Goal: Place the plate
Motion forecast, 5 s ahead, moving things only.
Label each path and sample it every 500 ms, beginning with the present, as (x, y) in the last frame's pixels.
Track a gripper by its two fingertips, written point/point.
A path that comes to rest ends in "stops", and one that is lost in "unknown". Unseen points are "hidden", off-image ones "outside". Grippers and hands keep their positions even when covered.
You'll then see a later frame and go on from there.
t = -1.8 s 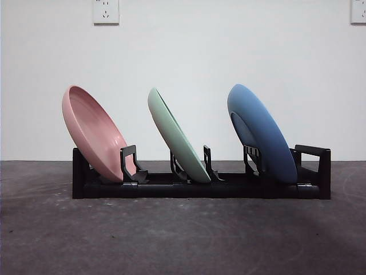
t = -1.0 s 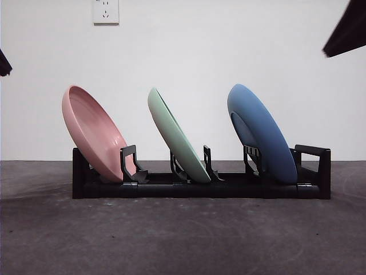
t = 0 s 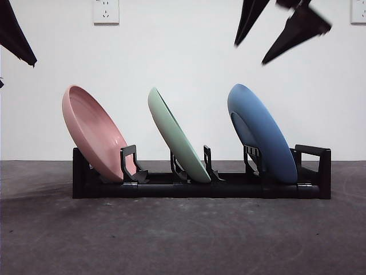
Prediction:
blue plate: (262, 134) (261, 134) (258, 128) (253, 92) (272, 42) (301, 65) (260, 161) (206, 217) (187, 230) (182, 234) (182, 234)
left gripper: (2, 85)/(35, 64) (3, 84)/(36, 62) (4, 84)/(37, 61) (4, 84)/(37, 61) (4, 84)/(37, 61) (4, 84)/(37, 61) (4, 84)/(37, 61) (4, 84)/(37, 61) (4, 84)/(37, 61) (5, 83)/(38, 60) (9, 66)/(43, 47)
right gripper: (236, 45)/(264, 64) (234, 72)/(248, 80) (230, 84)/(237, 84) (228, 74)/(234, 74) outside outside (216, 129)/(226, 124) (151, 222)/(161, 213) (113, 243)/(137, 223) (156, 131)/(187, 123) (284, 46)/(311, 51)

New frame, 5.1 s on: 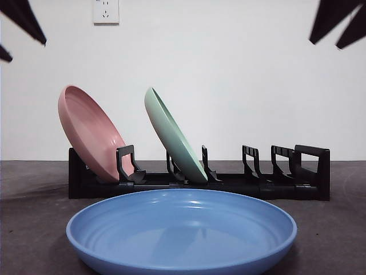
pink plate: (95, 134) (95, 134) (95, 134) (95, 134) (86, 111) (79, 93) (68, 69) (55, 69) (72, 96) (113, 143) (157, 194)
left gripper: (10, 60)/(45, 43) (39, 42)/(71, 36) (51, 78)/(82, 78) (65, 89)/(75, 92) (58, 67)/(64, 70) (51, 50)/(56, 53) (35, 23)/(39, 26) (0, 10)/(2, 14) outside (28, 112)/(36, 110) (67, 165)/(75, 163)
right gripper: (313, 42)/(339, 48) (335, 51)/(361, 55) (335, 51)/(361, 55) (335, 52)/(361, 55) (336, 52)/(362, 55) (337, 54)/(363, 57) (339, 55)/(365, 58) stops

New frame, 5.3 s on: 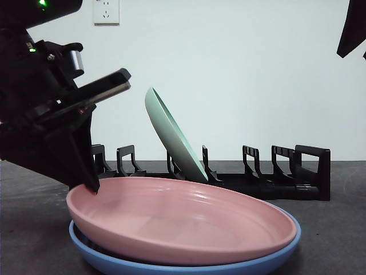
green plate: (175, 136) (175, 136) (175, 136) (175, 136) (175, 136) (175, 136) (175, 136) (175, 136) (172, 129) (171, 97) (190, 46)
left gripper: (87, 194)/(96, 191) (90, 184)/(111, 170) (0, 77)/(22, 61) outside outside outside outside outside outside outside outside
right gripper: (340, 56)/(365, 60) (340, 56)/(365, 60) (319, 61)/(344, 69) (214, 49)/(237, 68) (166, 62)/(189, 79) (137, 78)/(160, 93) (137, 87)/(156, 98) (143, 92)/(153, 95) (144, 86)/(149, 86) (143, 48)/(149, 49) outside

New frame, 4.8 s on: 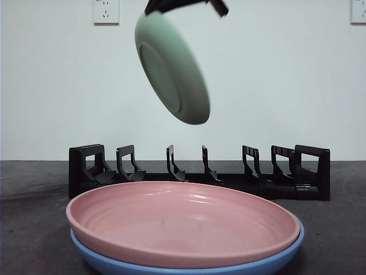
green plate: (172, 68) (202, 36) (212, 40) (212, 78) (193, 152) (179, 202) (181, 215) (185, 215) stops
right gripper: (146, 14)/(153, 14) outside outside (165, 41)/(175, 38) (137, 138)/(150, 131) (114, 206)/(129, 195) (87, 204)/(122, 184) (94, 137)/(155, 109) (228, 32)/(260, 25) (295, 41)/(323, 39) (308, 40)/(313, 41)

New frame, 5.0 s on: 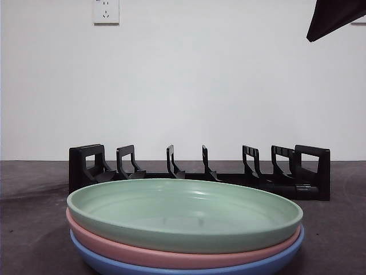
right gripper: (309, 40)/(312, 41) (310, 39)/(313, 41) (310, 39)/(313, 41) (309, 38)/(313, 40) (327, 20)/(331, 23) outside outside outside outside outside outside

